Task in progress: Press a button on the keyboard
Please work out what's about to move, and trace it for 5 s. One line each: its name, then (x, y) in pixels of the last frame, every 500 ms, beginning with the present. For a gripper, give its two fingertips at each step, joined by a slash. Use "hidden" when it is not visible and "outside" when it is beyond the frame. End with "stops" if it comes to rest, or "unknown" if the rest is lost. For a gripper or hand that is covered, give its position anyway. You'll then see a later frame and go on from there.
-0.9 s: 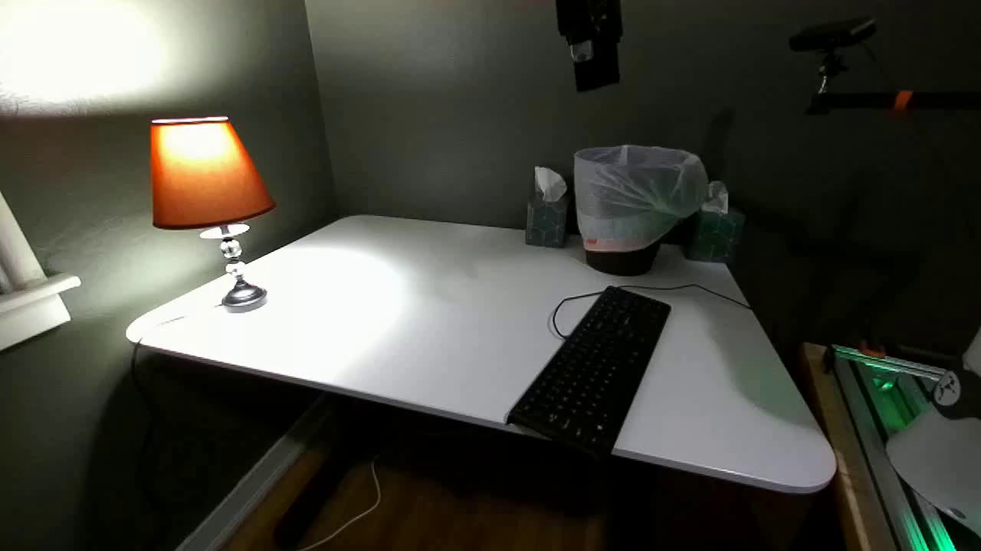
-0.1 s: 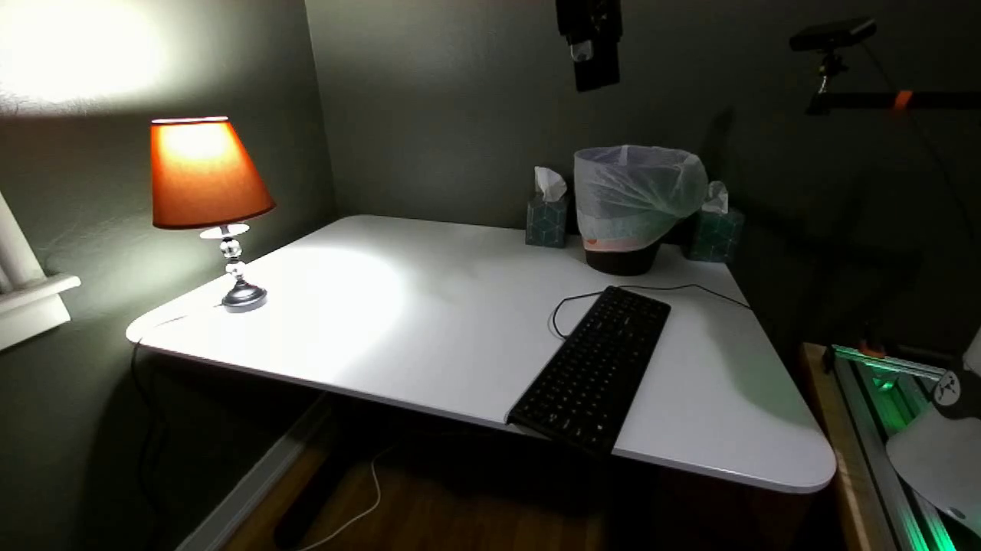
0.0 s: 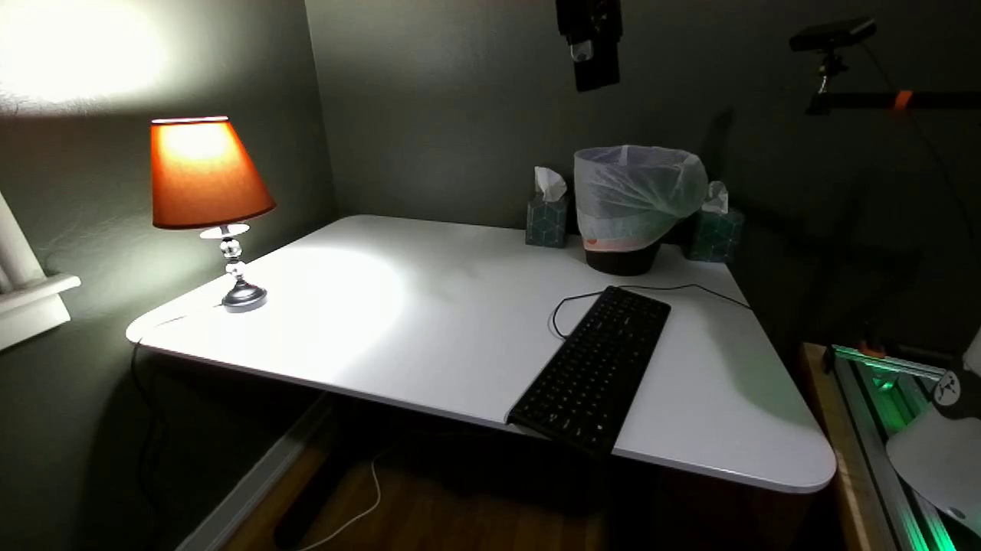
gripper: (609, 85)/(592, 91) (592, 109)/(558, 113) (597, 163)/(549, 162) (639, 197)/(587, 192) (680, 227)/(625, 221) (683, 230)/(627, 225) (681, 258)/(630, 250) (658, 283)/(639, 278) (647, 293)/(646, 293) (657, 302)/(657, 302) (662, 305)/(662, 304)

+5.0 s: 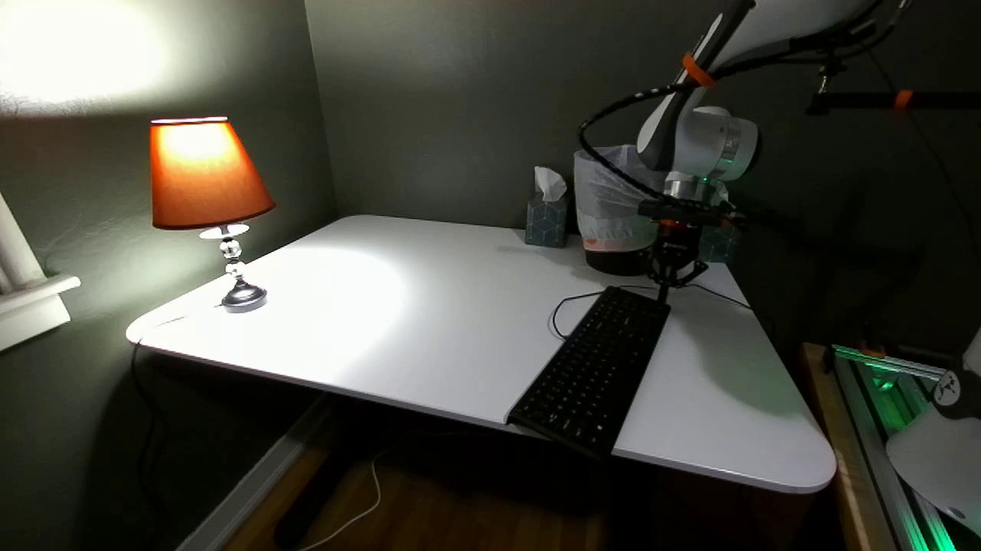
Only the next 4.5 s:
gripper: (662, 305)/(662, 304) (663, 308)/(663, 308) (656, 310)/(655, 310) (651, 314)/(651, 313) (651, 314)/(651, 313) (651, 314)/(651, 313) (650, 312)/(650, 312) (651, 306)/(645, 304) (665, 292)/(631, 287) (681, 261)/(629, 260)

